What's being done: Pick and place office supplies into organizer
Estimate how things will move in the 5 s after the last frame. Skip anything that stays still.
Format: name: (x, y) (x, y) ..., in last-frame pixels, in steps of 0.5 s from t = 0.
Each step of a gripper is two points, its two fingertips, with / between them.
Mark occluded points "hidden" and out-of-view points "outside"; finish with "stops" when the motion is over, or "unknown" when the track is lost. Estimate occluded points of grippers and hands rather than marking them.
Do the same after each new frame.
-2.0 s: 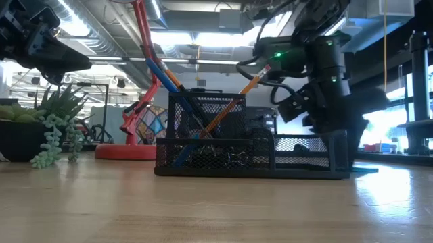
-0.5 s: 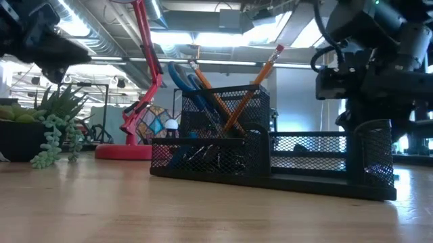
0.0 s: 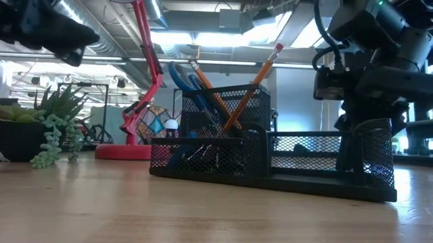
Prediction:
blue sticky note pad: (369, 175) (403, 179) (427, 183) (428, 184) (425, 183) stops
black mesh desk organizer: (265, 149) (266, 150) (266, 150) (266, 150) (266, 150) (266, 150) (266, 150) (258, 149) (247, 146) (242, 144) (239, 143)
robot's left gripper: (97, 37)/(93, 34) (130, 41)/(125, 38) (145, 53)/(140, 50) (157, 78)/(151, 75) (171, 117)/(166, 117) (176, 127)/(172, 127) (178, 128)/(174, 128) (180, 128)/(176, 128) (179, 129)/(176, 128) (185, 153)/(184, 154) (192, 155)/(191, 157)
robot's right gripper: (360, 187)/(353, 186) (396, 190)/(385, 190) outside outside outside outside outside/(413, 56) outside (374, 180)/(349, 174) (302, 175)/(299, 167) (283, 173)/(282, 163)

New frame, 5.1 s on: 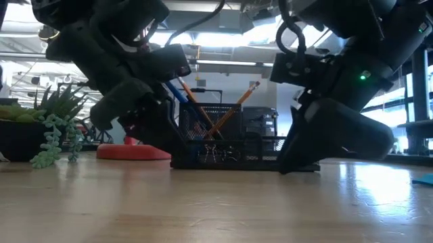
blue sticky note pad: (425, 180) (425, 180) (425, 180) (424, 184) (392, 188) (336, 186) (279, 184) (279, 185) (279, 181) (279, 177) (277, 180)
robot's left gripper: (192, 155)/(192, 157) (191, 121)/(188, 121) (192, 85)/(179, 77) (194, 85)/(179, 76) (201, 103)/(189, 103) (207, 143)/(197, 158) (232, 153)/(221, 174) (228, 158)/(213, 180) (242, 175)/(226, 198) (253, 163)/(240, 186) (235, 182)/(218, 205)
robot's right gripper: (282, 172)/(281, 162) (320, 134)/(312, 132) outside outside outside/(415, 193) (337, 180)/(323, 183) (314, 190)/(302, 193) (314, 190)/(302, 193) (302, 184)/(292, 188) (302, 184)/(292, 189) (305, 187)/(295, 191)

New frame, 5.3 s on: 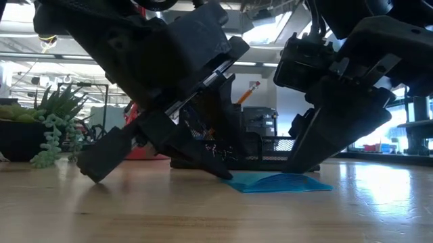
blue sticky note pad: (275, 182) (271, 184) (271, 184) (276, 179) (275, 171) (273, 169) (275, 169) (273, 166) (263, 164) (253, 163) (249, 158)
robot's left gripper: (228, 188)/(209, 210) (213, 190)/(194, 211) (222, 191)/(204, 212) (244, 184)/(227, 205) (255, 161)/(244, 180) (251, 180)/(238, 199) (242, 191)/(231, 210) (238, 191)/(229, 211) (240, 192)/(229, 213) (230, 196)/(219, 217) (224, 190)/(212, 218)
robot's right gripper: (304, 186)/(294, 190) (305, 186)/(295, 191) (308, 188)/(298, 193) (308, 188)/(297, 193) (305, 187)/(294, 192) (299, 184)/(290, 190) (292, 177)/(286, 187) (281, 168)/(278, 181) (258, 172)/(259, 186) (265, 173)/(265, 188) (278, 178)/(277, 194)

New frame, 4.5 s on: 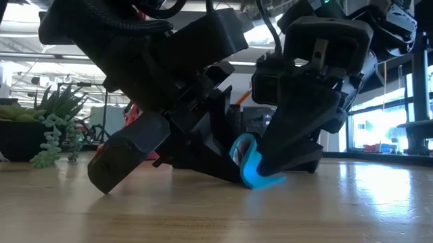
blue sticky note pad: (253, 163) (249, 158) (247, 159) (247, 160) (251, 159) (233, 158) (235, 131) (263, 106) (273, 98) stops
robot's left gripper: (230, 196)/(219, 217) (224, 190)/(212, 218) (222, 188)/(211, 215) (220, 189)/(208, 216) (216, 199)/(209, 213) (208, 197)/(204, 205) (213, 146)/(213, 146) (258, 107)/(258, 108) (266, 104)/(266, 104) stops
robot's right gripper: (265, 173)/(265, 188) (278, 178)/(277, 194) (281, 179)/(278, 195) (269, 169)/(269, 187) (265, 164)/(265, 182) (279, 144)/(272, 163) (327, 72)/(313, 89) (321, 44)/(302, 56) (300, 54)/(288, 58) (291, 75)/(282, 77) (286, 74)/(285, 74)

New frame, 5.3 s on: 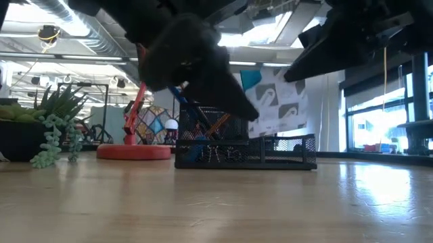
blue sticky note pad: (274, 102) (275, 103) (278, 97) (277, 107) (273, 124) (270, 140) (271, 151) (274, 160) stops
robot's left gripper: (256, 111)/(257, 115) (202, 78)/(197, 78) (186, 61)/(178, 61) (186, 62)/(180, 62) (194, 66)/(191, 68) (195, 67)/(192, 69) (197, 69)/(194, 70) (196, 70)/(193, 71) (187, 57)/(189, 58) (143, 80)/(142, 79) (86, 38)/(66, 24)
robot's right gripper: (285, 78)/(284, 79) (281, 88)/(281, 88) (295, 64)/(295, 64) (287, 102)/(287, 101) (281, 113)/(280, 112) (275, 136)/(275, 136) (276, 137)/(273, 134) (282, 138)/(276, 134) (288, 90)/(283, 92) (290, 55)/(285, 60) (289, 58)/(284, 61)

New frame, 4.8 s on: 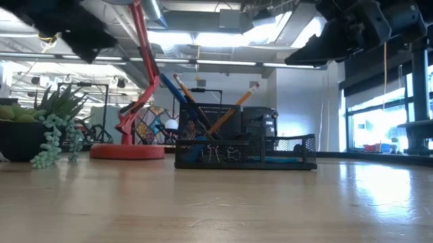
robot's left gripper: (118, 43)/(108, 33) outside (59, 8)/outside (100, 55)/(98, 50) (109, 52)/(112, 49) (104, 60)/(109, 59) (109, 77)/(114, 76) (104, 81)/(109, 80) stops
robot's right gripper: (290, 58)/(285, 61) (289, 59)/(284, 62) (291, 64)/(286, 66) (289, 68)/(284, 70) (285, 70)/(282, 72) (286, 72)/(283, 73) (286, 77)/(283, 79) (292, 83)/(290, 86) (312, 87)/(310, 91) (318, 60)/(316, 66) (317, 77)/(318, 84)

